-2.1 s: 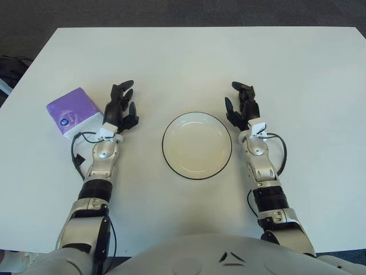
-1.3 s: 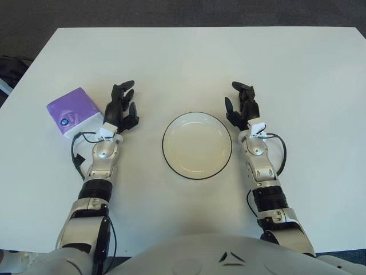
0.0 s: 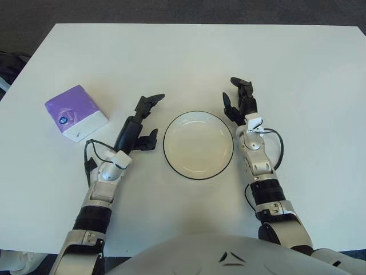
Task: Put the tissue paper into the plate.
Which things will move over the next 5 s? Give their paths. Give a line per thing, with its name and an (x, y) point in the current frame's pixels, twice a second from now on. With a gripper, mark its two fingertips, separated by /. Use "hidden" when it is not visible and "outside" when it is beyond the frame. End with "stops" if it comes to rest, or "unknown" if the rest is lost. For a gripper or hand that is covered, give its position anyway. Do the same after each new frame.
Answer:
left gripper: (157, 129)/(165, 95) (145, 111)/(148, 68) (132, 101)/(124, 52) (114, 96)/(101, 50) (99, 105)/(92, 63) (92, 113)/(97, 73) (85, 122)/(102, 82) (86, 119)/(101, 80) (85, 118)/(99, 80) (82, 119)/(96, 81) (81, 120)/(94, 82)
right gripper: (224, 92)/(230, 79) (222, 91)/(230, 77) (222, 90)/(229, 76) (221, 89)/(228, 76) (220, 89)/(228, 75) (220, 87)/(227, 74) (219, 86)/(226, 73) (219, 86)/(226, 73) (220, 86)/(227, 72) stops

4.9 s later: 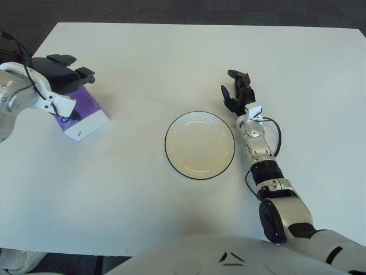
left gripper: (81, 119)/(93, 81) (85, 122)/(97, 86) (96, 123)/(104, 90) (109, 112)/(105, 86) (104, 106)/(100, 82) (93, 103)/(89, 78) (79, 104)/(72, 80) (71, 113)/(60, 88) (67, 119)/(55, 92) (69, 119)/(58, 89) (72, 119)/(62, 85)
right gripper: (222, 85)/(228, 72) (223, 85)/(229, 71) (225, 85)/(231, 71) (228, 85)/(234, 71) (232, 84)/(238, 70) (234, 84)/(239, 70) (235, 84)/(240, 70) stops

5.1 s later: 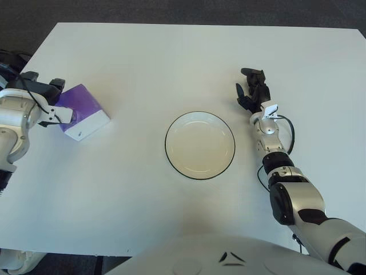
purple and white tissue pack: (78, 112) (80, 112) (81, 111) (82, 111) (83, 111) (83, 112) (85, 111) (89, 109) (94, 105) (97, 102) (97, 101)
left gripper: (73, 119)/(62, 85) (79, 115)/(71, 74) (83, 113)/(75, 75) (88, 114)/(81, 81) (90, 115)/(85, 84) (91, 115)/(87, 85) (94, 115)/(90, 84) (100, 113)/(97, 81) (108, 109)/(106, 75) (111, 106)/(110, 73) (111, 105)/(110, 76)

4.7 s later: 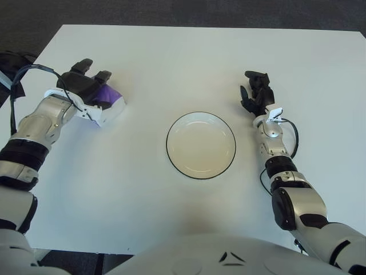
purple and white tissue pack: (97, 101) (97, 101) (98, 100) (99, 99) (99, 99) (100, 99) (102, 99) (112, 97) (124, 94) (134, 91) (144, 88)
left gripper: (112, 105)/(110, 73) (111, 105)/(109, 77) (111, 104)/(109, 79) (111, 103)/(109, 80) (111, 103)/(110, 81) (111, 103)/(111, 81) (112, 103)/(113, 82) (120, 99)/(121, 80) (129, 94)/(131, 74) (137, 89)/(140, 69) (145, 84)/(149, 63)
right gripper: (241, 85)/(245, 73) (242, 87)/(245, 73) (243, 87)/(246, 74) (243, 87)/(247, 74) (243, 87)/(247, 74) (243, 87)/(247, 74) (244, 86)/(247, 73) (245, 85)/(249, 72) (246, 83)/(249, 71) (247, 82)/(250, 70) (248, 81)/(251, 69)

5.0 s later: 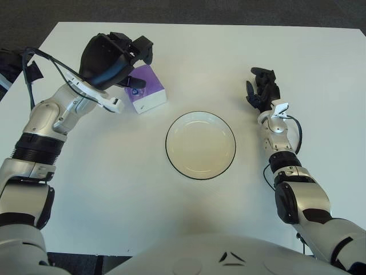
left gripper: (145, 84)/(149, 63) (140, 87)/(146, 64) (134, 89)/(144, 65) (126, 95)/(144, 67) (117, 101)/(145, 68) (113, 104)/(148, 66) (118, 100)/(154, 62) (121, 95)/(159, 58) (124, 91)/(163, 55) (124, 95)/(164, 61) (125, 103)/(166, 73)

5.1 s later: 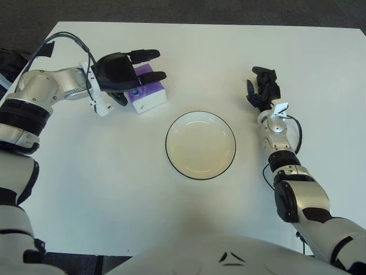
left gripper: (126, 104)/(166, 75) (125, 108)/(166, 81) (125, 108)/(166, 82) (124, 105)/(164, 79) (122, 100)/(162, 73) (124, 95)/(163, 67) (124, 95)/(162, 66) (124, 97)/(159, 68) (126, 100)/(159, 71) (128, 103)/(160, 74) (129, 104)/(161, 75)

